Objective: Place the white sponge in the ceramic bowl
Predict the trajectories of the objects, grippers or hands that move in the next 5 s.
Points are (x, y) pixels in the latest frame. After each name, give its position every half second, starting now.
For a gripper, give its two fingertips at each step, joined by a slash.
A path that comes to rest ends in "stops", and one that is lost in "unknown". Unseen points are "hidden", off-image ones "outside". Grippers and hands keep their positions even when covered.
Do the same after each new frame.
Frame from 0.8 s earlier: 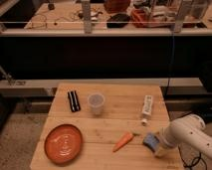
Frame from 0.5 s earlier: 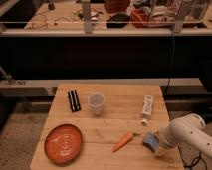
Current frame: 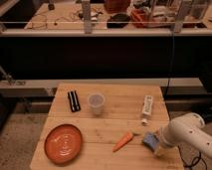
blue-white sponge: (151, 141) (150, 140) (146, 138) (143, 136) (136, 134) (127, 132) (118, 129) (110, 128) (102, 127) (96, 127) (89, 128)
robot's right gripper: (155, 141)/(154, 140) (153, 141)/(153, 139) (151, 139)/(151, 137) (147, 138)/(147, 136) (138, 134)/(137, 133) (127, 132)/(126, 131) (122, 129)/(122, 128) (112, 128)/(112, 127) (108, 127)/(108, 125) (101, 127)/(100, 125) (94, 128)/(93, 126)

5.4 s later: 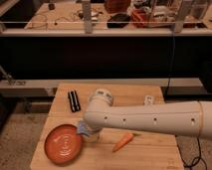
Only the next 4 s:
blue-white sponge: (84, 129) (78, 129) (73, 130) (69, 130) (67, 131) (64, 131) (61, 132) stops
robot's right gripper: (89, 129)/(88, 127) (83, 130)/(83, 128) (79, 130)/(79, 128) (76, 130)/(75, 128) (72, 130)/(71, 129) (69, 131)/(69, 130) (67, 132)/(67, 130) (67, 133)/(65, 128) (69, 139)/(62, 123)

